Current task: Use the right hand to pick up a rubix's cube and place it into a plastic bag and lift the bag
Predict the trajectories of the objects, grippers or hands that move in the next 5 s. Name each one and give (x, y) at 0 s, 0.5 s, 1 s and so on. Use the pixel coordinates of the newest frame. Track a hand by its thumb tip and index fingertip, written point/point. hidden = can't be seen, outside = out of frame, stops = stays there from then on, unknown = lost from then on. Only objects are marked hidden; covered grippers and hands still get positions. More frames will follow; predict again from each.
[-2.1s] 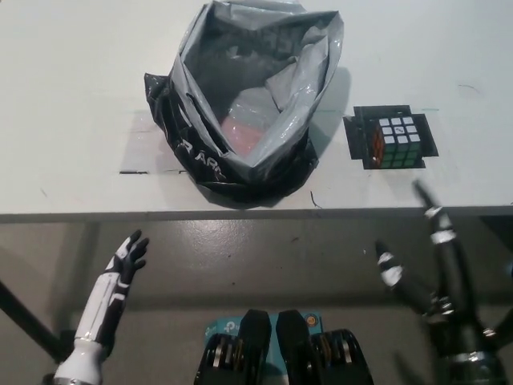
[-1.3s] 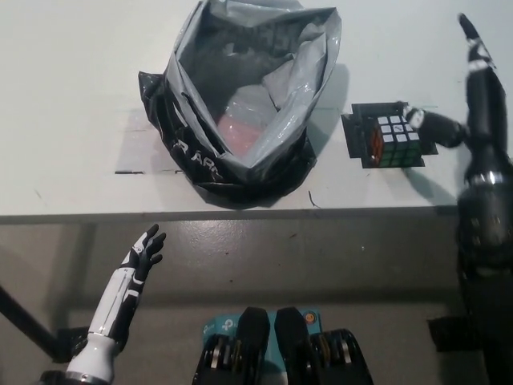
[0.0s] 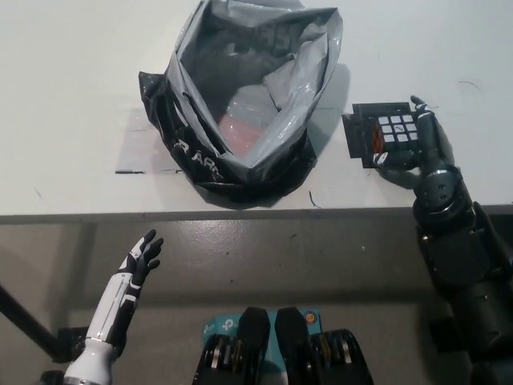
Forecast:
Rubik's cube: (395, 142) (398, 138) (398, 135) (403, 129) (413, 112) (426, 75) (437, 6) (329, 2) (269, 62) (253, 90) (233, 98)
left robot hand: (159, 262)/(154, 231) (158, 261)/(153, 229) (157, 259)/(152, 228) (154, 255)/(149, 224) (151, 251)/(146, 220) (149, 250)/(144, 219) (147, 252)/(142, 221) (147, 257)/(142, 226) (146, 261)/(141, 231) (149, 262)/(144, 230) (155, 261)/(149, 228)
right robot hand: (375, 159)/(412, 98) (375, 151)/(416, 91) (373, 141)/(411, 89) (379, 130)/(406, 94) (391, 110)/(411, 86) (407, 77)/(434, 50) (427, 0)/(457, 0) (317, 0)/(352, 0) (255, 54)/(288, 30) (241, 71)/(270, 31) (229, 59)/(253, 1)

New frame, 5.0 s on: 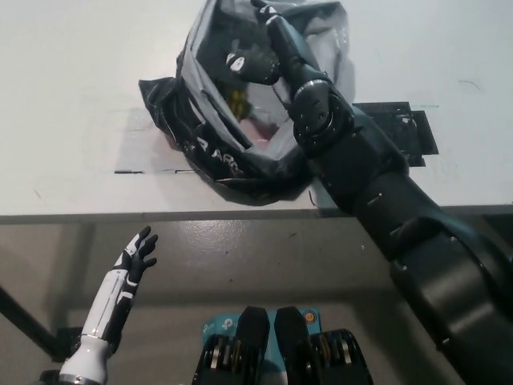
Rubik's cube: (233, 98) (236, 88) (236, 88) (236, 88) (236, 88) (236, 88) (236, 88) (236, 88) (236, 88) (236, 88) (250, 103)
black and grey plastic bag: (251, 99) (251, 98) (251, 98) (251, 98) (251, 98) (251, 98) (251, 98) (251, 98) (254, 101) (254, 100) (256, 85)
left robot hand: (155, 261)/(149, 228) (159, 263)/(150, 227) (160, 269)/(148, 229) (160, 269)/(148, 229) stops
right robot hand: (229, 59)/(253, 1) (235, 26)/(274, 0) (323, 0)/(367, 0) (311, 38)/(365, 5) (297, 82)/(344, 27) (299, 86)/(351, 38) (304, 79)/(359, 38) (307, 78)/(363, 47) (298, 89)/(352, 80) (308, 77)/(345, 95) (337, 57)/(356, 74)

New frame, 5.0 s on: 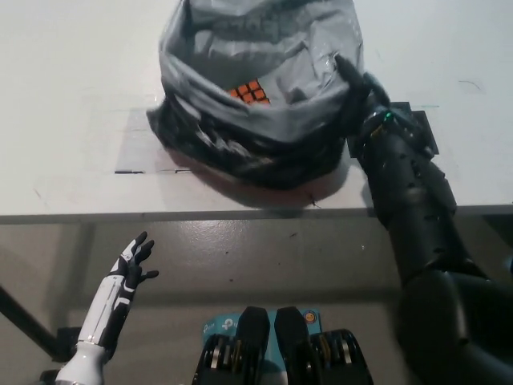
Rubik's cube: (250, 103) (243, 105) hidden hidden hidden hidden hidden hidden (227, 131) stops
black and grey plastic bag: (256, 85) (253, 63) (236, 4) (222, 3) (230, 29) (238, 89) (239, 87) stops
left robot hand: (158, 273)/(146, 233) (159, 267)/(147, 228) (159, 261)/(147, 223) (159, 262)/(147, 223) (159, 261)/(148, 222) (161, 260)/(150, 221) (162, 260)/(151, 222) (164, 259)/(155, 222) (167, 255)/(159, 218) (168, 236)/(162, 202) (168, 217)/(165, 186)
right robot hand: (337, 57)/(356, 74) (338, 0)/(360, 0) outside outside outside (286, 11)/(310, 24) (275, 6)/(306, 9) outside outside (418, 50)/(511, 0) (403, 143)/(482, 64)

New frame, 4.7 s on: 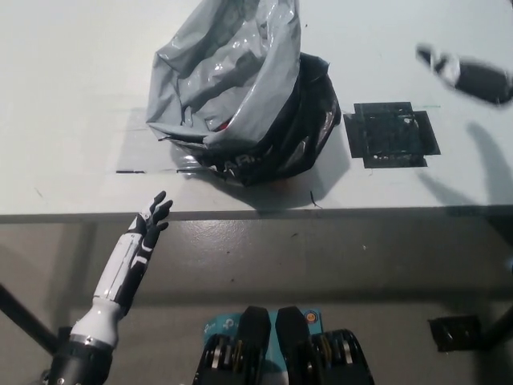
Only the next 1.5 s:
left robot hand: (168, 225)/(164, 192) (168, 213)/(165, 181) (163, 259)/(161, 227) (159, 296)/(158, 263)
right robot hand: (418, 50)/(511, 0) (392, 205)/(462, 107) (385, 271)/(444, 188) (379, 324)/(430, 253)

